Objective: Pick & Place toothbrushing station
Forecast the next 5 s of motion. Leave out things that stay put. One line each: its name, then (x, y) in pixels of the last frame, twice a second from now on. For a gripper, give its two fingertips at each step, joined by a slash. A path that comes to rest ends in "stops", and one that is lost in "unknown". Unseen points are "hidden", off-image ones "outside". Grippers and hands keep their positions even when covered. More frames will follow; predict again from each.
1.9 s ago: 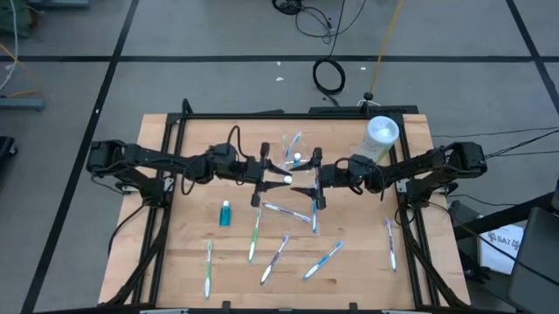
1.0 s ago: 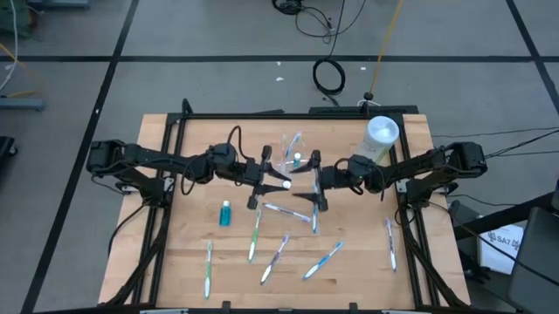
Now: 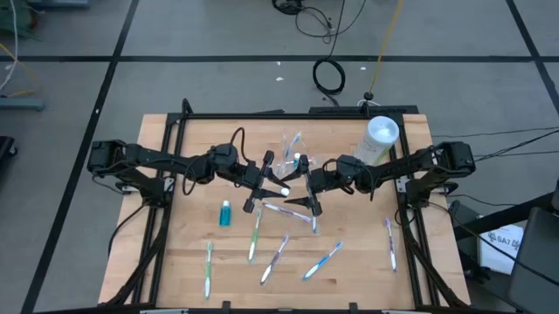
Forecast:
small blue mouthwash bottle: (285, 193) (285, 194) (284, 194) (284, 195) (284, 195) (284, 195) (284, 193) (284, 184) (292, 173) (299, 163) (301, 160)
robot's left gripper: (289, 189)/(286, 196) (289, 190)/(286, 196) (288, 191)/(285, 198) (288, 191)/(285, 198) (288, 191)/(285, 198) (288, 191)/(285, 198) (289, 188)/(285, 198) (292, 174)/(289, 190) stops
robot's right gripper: (284, 200)/(280, 182) (285, 201)/(281, 190) (285, 201)/(282, 191) (285, 200)/(282, 191) (284, 199)/(282, 192) (284, 199)/(282, 192) (284, 199)/(282, 192) (282, 180)/(282, 174) (293, 155)/(297, 150) stops

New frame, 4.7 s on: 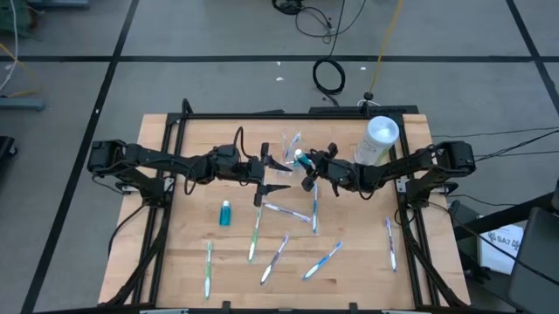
blue and white toothbrush: (314, 209) (314, 209) (314, 209) (314, 209) (314, 209) (314, 209) (314, 209) (314, 209) (314, 208) hidden (307, 182)
robot's left gripper: (292, 171)/(290, 186) (292, 171)/(290, 186) (291, 173)/(289, 188) (291, 173)/(289, 188) (291, 174)/(289, 188) (291, 179)/(289, 194) (264, 168)/(264, 182) (258, 160)/(259, 174) stops
robot's right gripper: (298, 160)/(302, 155) (294, 157)/(298, 153) (293, 158)/(297, 153) (292, 159)/(298, 152) (291, 161)/(298, 152) (295, 183)/(300, 173) (311, 194)/(318, 187) (315, 194)/(323, 189) (314, 191)/(317, 189) (305, 197)/(306, 197) (303, 160)/(303, 160)

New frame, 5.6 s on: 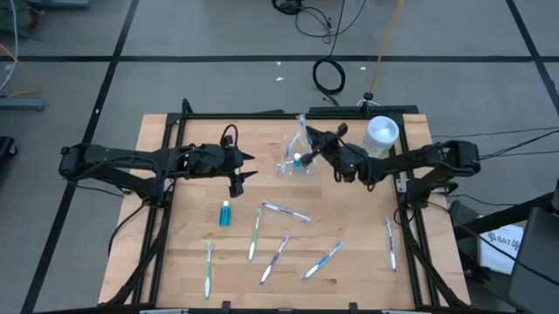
blue and white toothbrush: (307, 135) (303, 140) (308, 150) stops
robot's left gripper: (255, 158)/(258, 171) (254, 158)/(257, 172) (254, 158)/(257, 172) (254, 159)/(256, 172) (254, 159)/(256, 172) (253, 159)/(256, 172) (255, 172)/(258, 184) (248, 212)/(251, 223) (207, 257)/(216, 264) (201, 257)/(212, 262) (203, 252)/(206, 254)
robot's right gripper: (306, 127)/(306, 127) (304, 133)/(304, 133) (308, 140)/(308, 140) (311, 148)/(311, 148) (310, 148)/(313, 147) (312, 143)/(319, 138) (312, 153)/(319, 147) (303, 156)/(309, 149) (306, 147)/(312, 140) stops

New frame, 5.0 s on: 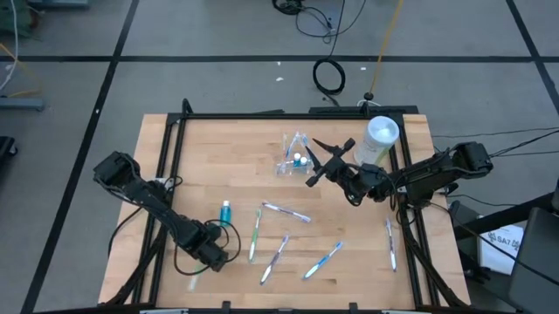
green and white toothbrush: (201, 265) (214, 253) (244, 210) (271, 164) (277, 143) (277, 147) (280, 151) stops
robot's left gripper: (203, 252)/(206, 253) (215, 247)/(215, 247) (259, 216)/(259, 217) (271, 152)/(271, 152) (279, 133)/(279, 133) (274, 142)/(274, 142) (279, 145)/(279, 146) (278, 152)/(278, 152) (275, 153)/(277, 156) (273, 149)/(277, 156) (264, 145)/(270, 154)
robot's right gripper: (306, 146)/(312, 139) (306, 146)/(312, 140) (304, 150)/(310, 144) (304, 155)/(309, 149) (304, 157)/(309, 151) (304, 157)/(310, 151) (304, 157)/(309, 151) (304, 157)/(309, 151) (304, 157)/(309, 151) (304, 156)/(309, 150) (292, 176)/(295, 168)

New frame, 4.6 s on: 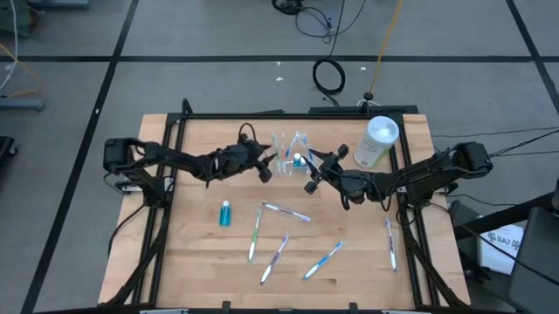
small blue mouthwash bottle: (225, 214) (225, 214) (225, 214) (225, 214) (225, 214) (224, 214) (222, 215) (241, 211) (264, 193) (270, 185) (272, 180)
robot's left gripper: (271, 147)/(276, 155) (263, 148)/(269, 157) (242, 178)/(247, 185) (223, 194)/(230, 199) (220, 199)/(229, 205) (222, 202)/(228, 206) (225, 203)/(230, 206) (249, 199)/(253, 203) (275, 182)/(276, 188) (270, 160)/(273, 165) (275, 163)/(278, 169)
robot's right gripper: (304, 156)/(309, 150) (292, 177)/(294, 169) (292, 181)/(294, 173) (291, 180)/(294, 173) (291, 180)/(293, 172) (291, 180)/(293, 172) (291, 180)/(293, 172) (291, 180)/(293, 172) (289, 189)/(290, 177) (281, 182)/(285, 169) (274, 179)/(279, 166)

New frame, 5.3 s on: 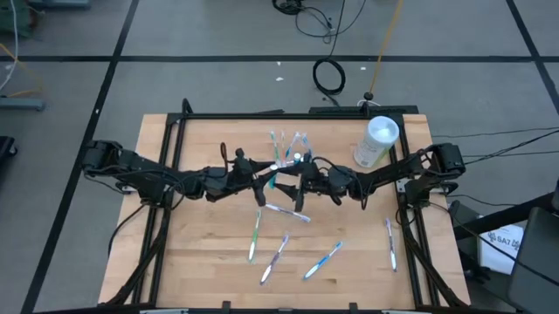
small blue mouthwash bottle: (273, 177) (275, 182) (275, 184) (275, 184) (275, 184) (276, 183) (276, 180) (287, 170) (298, 161) (300, 159) (285, 170)
robot's left gripper: (275, 163)/(279, 169) (279, 169)/(281, 175) stops
robot's right gripper: (273, 184)/(276, 171) (273, 184)/(276, 171) (273, 184)/(276, 172) (273, 184)/(275, 175) (273, 184)/(275, 175) (274, 183)/(275, 174) (274, 181)/(276, 173) (283, 173)/(286, 165) (292, 163)/(296, 156) stops

